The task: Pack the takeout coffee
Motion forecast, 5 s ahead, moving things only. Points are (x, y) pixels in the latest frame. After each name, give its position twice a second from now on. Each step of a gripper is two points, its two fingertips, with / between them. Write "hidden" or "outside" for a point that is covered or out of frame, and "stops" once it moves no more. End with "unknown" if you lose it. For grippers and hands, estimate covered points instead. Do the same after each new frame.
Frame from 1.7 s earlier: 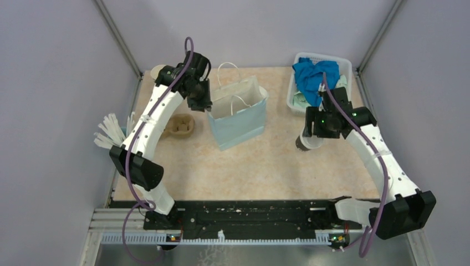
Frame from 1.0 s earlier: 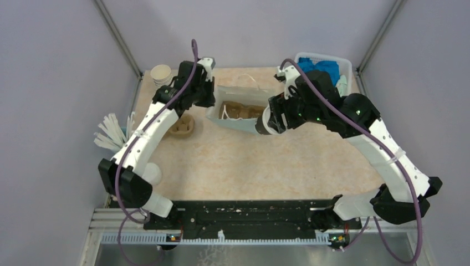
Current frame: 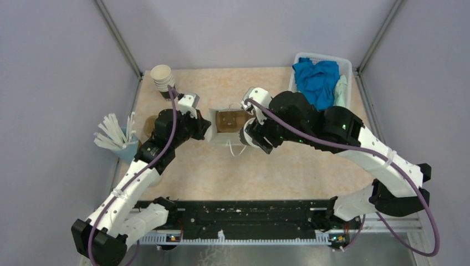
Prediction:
brown cardboard cup carrier: (237, 121) (237, 122) (238, 122) (238, 125) (237, 127) (237, 126) (237, 126) (236, 127) (235, 127) stops
robot's left gripper: (210, 122)/(210, 122) (210, 123)/(210, 123) (210, 125)/(210, 125) (208, 130)/(208, 130) (207, 133)/(207, 133) (209, 133)/(209, 133) (210, 135)/(210, 135) (210, 134)/(210, 134) (209, 137)/(209, 137) (211, 138)/(211, 138) (210, 143)/(210, 143)
robot's right gripper: (255, 139)/(265, 123) (250, 137)/(256, 119) (247, 140)/(248, 123) (243, 143)/(243, 127) (241, 139)/(240, 124) (246, 133)/(245, 118) (247, 131)/(246, 117) (249, 132)/(247, 118) (248, 130)/(245, 116) (245, 128)/(243, 115) (245, 137)/(242, 123)

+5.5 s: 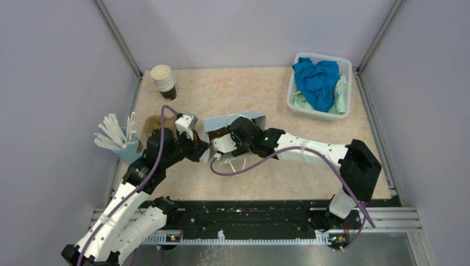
light blue paper bag: (234, 136) (232, 136) (232, 138) (234, 141) (229, 143) (224, 142) (223, 143) (226, 144) stops
brown cardboard cup carrier: (232, 134) (231, 135) (231, 137) (232, 150) stops
robot's left gripper: (210, 144)/(210, 144) (210, 145)/(210, 145) (211, 145)/(211, 145) (211, 147)/(211, 147) (200, 142)/(204, 142) (176, 131)/(191, 130) (168, 126)/(184, 125) (167, 127)/(185, 124) (179, 128)/(199, 122) (154, 120)/(178, 110) (126, 123)/(151, 118)
robot's right gripper: (246, 137)/(242, 123) (244, 134)/(240, 121) (244, 141)/(240, 127) (246, 152)/(243, 137) (240, 156)/(238, 142) (237, 154)/(236, 140) (236, 155)/(236, 137) (235, 155)/(236, 132) (234, 142)/(242, 119) (235, 118)/(255, 97) (285, 140)/(304, 121)

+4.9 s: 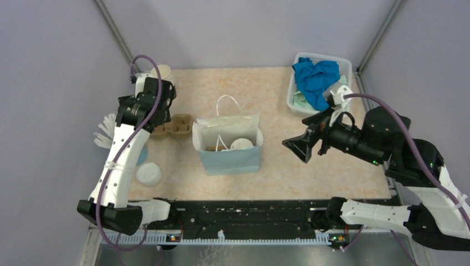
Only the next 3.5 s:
white wrapped straw: (119, 133) (119, 133) (119, 133) hidden hidden (156, 96) (196, 123) (200, 124)
robot's left gripper: (130, 123)/(154, 117) (122, 122)/(135, 118) (127, 120)/(130, 119) (118, 115)/(118, 115) (107, 92)/(107, 92) (142, 88)/(142, 88) (181, 110)/(181, 110) (191, 108)/(191, 108)
robot's right gripper: (282, 139)/(301, 120) (286, 145)/(304, 125) (287, 145)/(306, 125) (287, 147)/(307, 128) (281, 145)/(300, 125) (280, 141)/(299, 121) (280, 135)/(301, 118) (295, 127)/(319, 115)

